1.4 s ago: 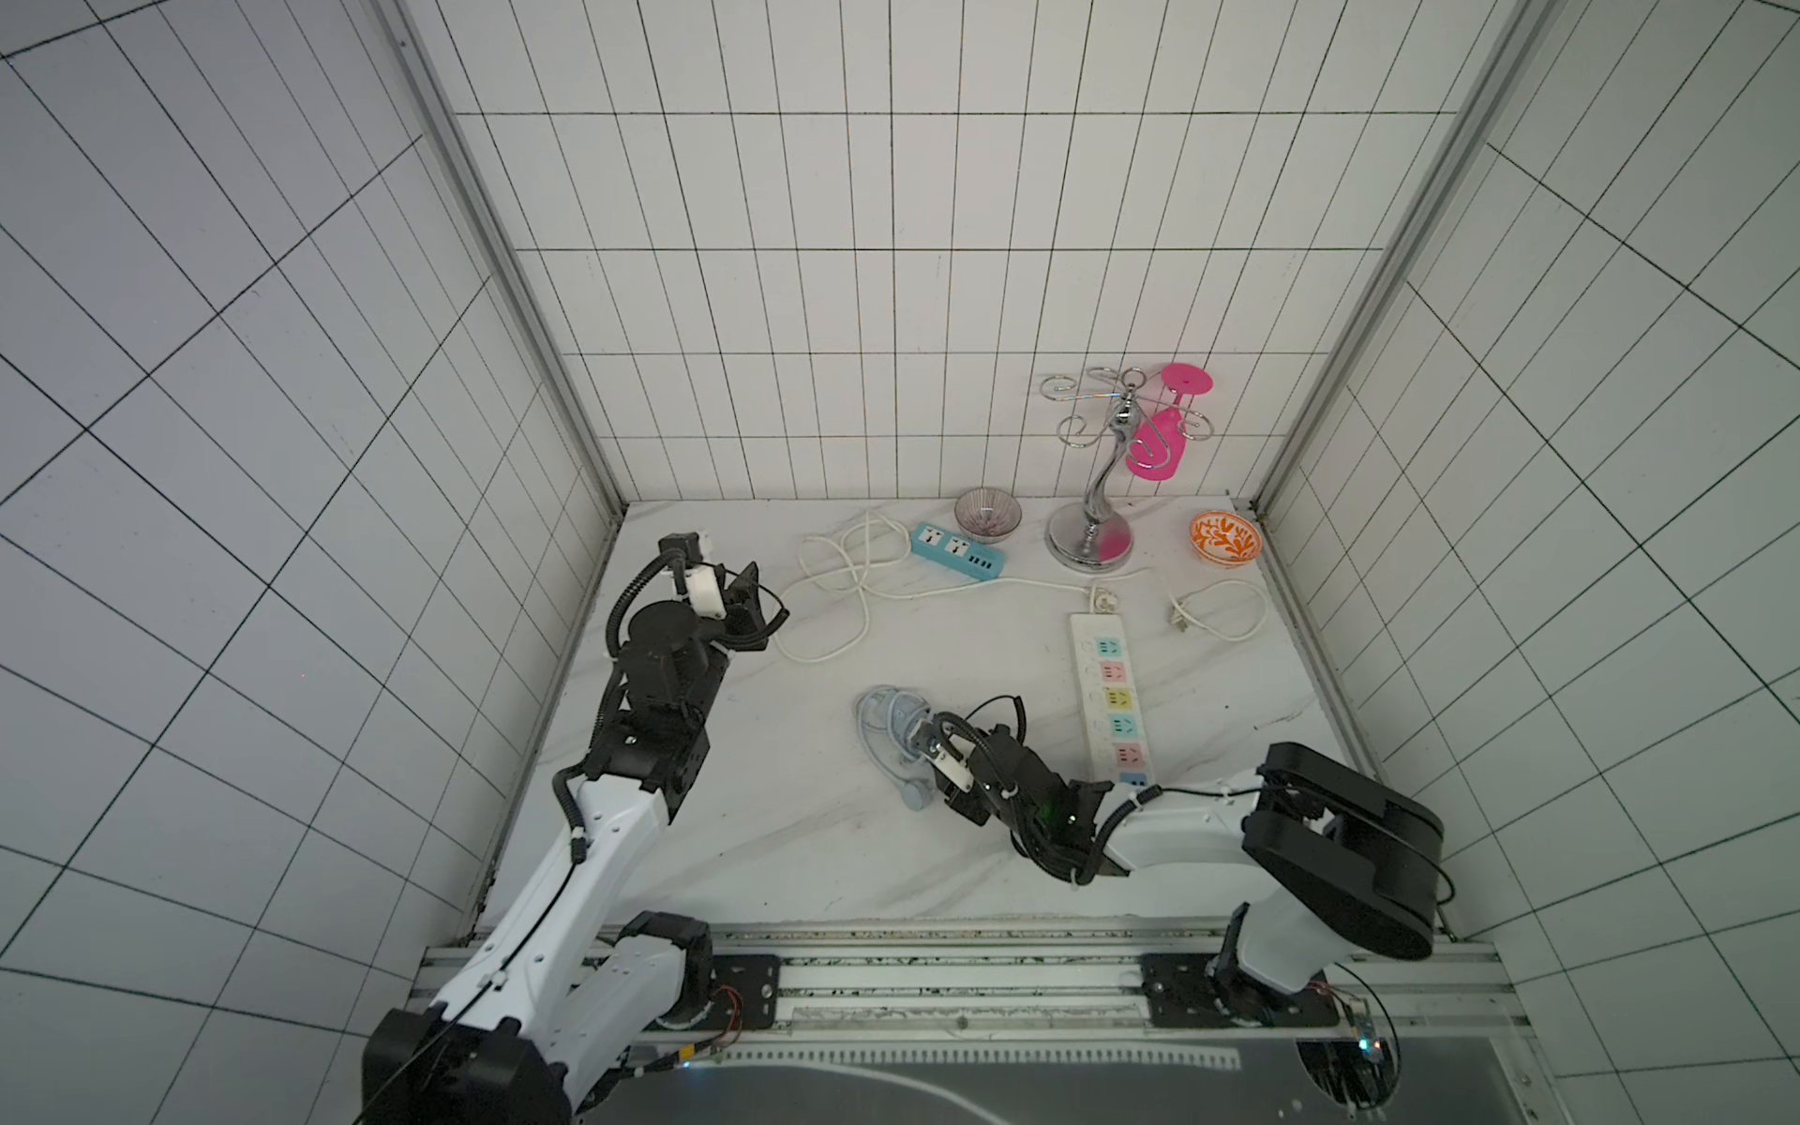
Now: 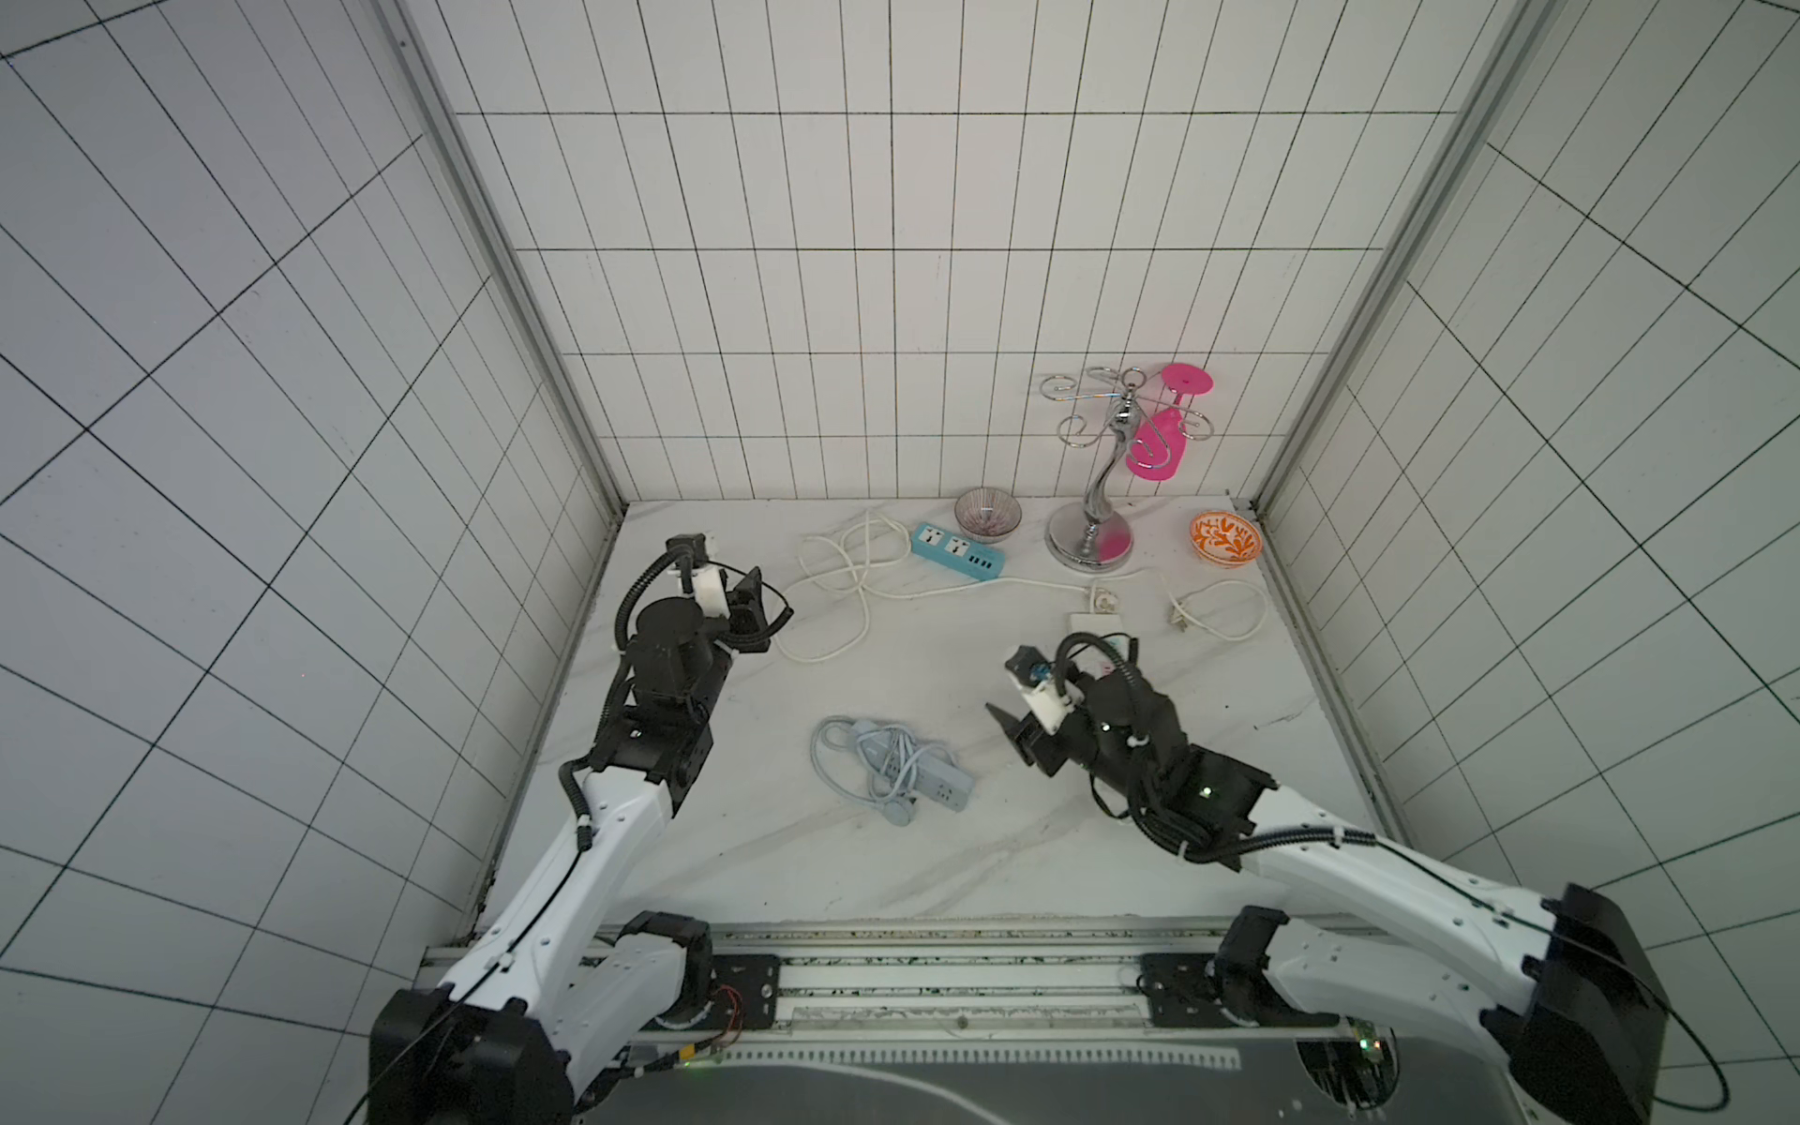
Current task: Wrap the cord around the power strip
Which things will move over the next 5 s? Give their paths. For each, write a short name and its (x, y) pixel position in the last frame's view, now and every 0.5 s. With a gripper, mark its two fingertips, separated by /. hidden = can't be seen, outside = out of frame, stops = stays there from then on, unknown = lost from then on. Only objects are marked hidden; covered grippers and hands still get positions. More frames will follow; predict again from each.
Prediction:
robot's left gripper: (727, 575)/(757, 573) (725, 574)/(756, 572) (729, 577)/(760, 576) (712, 583)/(742, 580) (707, 625)/(736, 622) (692, 662)/(720, 656) (678, 637)/(746, 622) stops
robot's right gripper: (988, 707)/(1022, 670) (1197, 616)/(1243, 621) (1189, 655)/(1234, 660) (1166, 655)/(1233, 659) stops

